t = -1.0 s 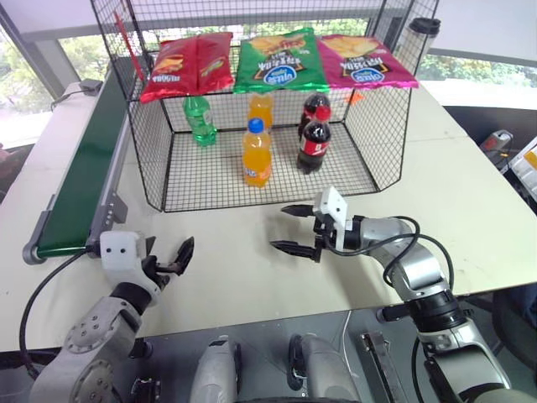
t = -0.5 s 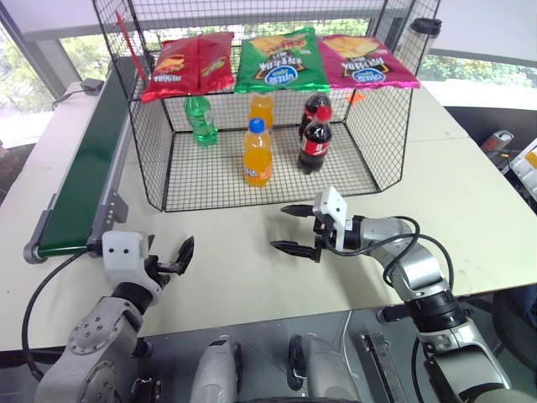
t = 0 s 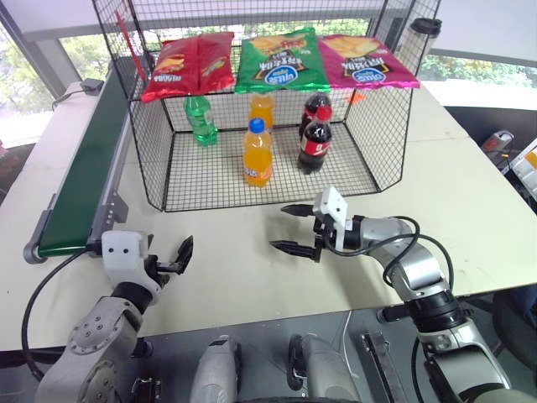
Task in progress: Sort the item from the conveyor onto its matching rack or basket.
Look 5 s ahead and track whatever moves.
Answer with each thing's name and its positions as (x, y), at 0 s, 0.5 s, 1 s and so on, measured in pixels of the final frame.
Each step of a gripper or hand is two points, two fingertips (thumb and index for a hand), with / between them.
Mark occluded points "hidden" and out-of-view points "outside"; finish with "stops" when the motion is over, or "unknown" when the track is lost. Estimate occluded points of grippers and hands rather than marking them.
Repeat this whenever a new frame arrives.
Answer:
green soda bottle with yellow cap: hidden hidden (104, 71) (96, 77) (83, 108) (71, 138) (55, 174) (34, 212) (35, 206) (48, 174) (150, 168)
left gripper: (154, 234)/(192, 235) (154, 234)/(193, 235) (153, 234)/(191, 235) (151, 234)/(191, 236) (99, 232)/(144, 225) (48, 229)/(96, 214) (18, 226)/(69, 211) (25, 212)/(76, 203) (27, 207)/(77, 197) (38, 181)/(90, 168) (139, 178)/(186, 177)
right gripper: (280, 209)/(268, 243) (280, 210)/(268, 243) (279, 211)/(269, 243) (279, 212)/(268, 244) (273, 212)/(265, 247) (268, 212)/(262, 250) (263, 211)/(258, 253) (263, 211)/(258, 253) (265, 210)/(260, 251) (266, 210)/(260, 250) (271, 205)/(261, 242)
human hand: outside outside (97, 55)/(113, 55) (10, 102)/(18, 113) outside outside outside outside outside outside outside

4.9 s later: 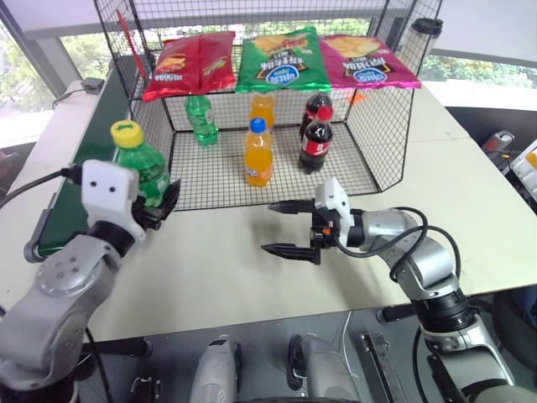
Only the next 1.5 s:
green soda bottle with yellow cap: (141, 170) (185, 160) (197, 154) (196, 165)
left gripper: (131, 180)/(180, 179) (171, 170)/(210, 169) (184, 164)/(216, 162) (175, 156)/(213, 154)
right gripper: (268, 207)/(260, 246) (283, 196)/(266, 227) (281, 195)/(264, 225) (279, 193)/(263, 223)

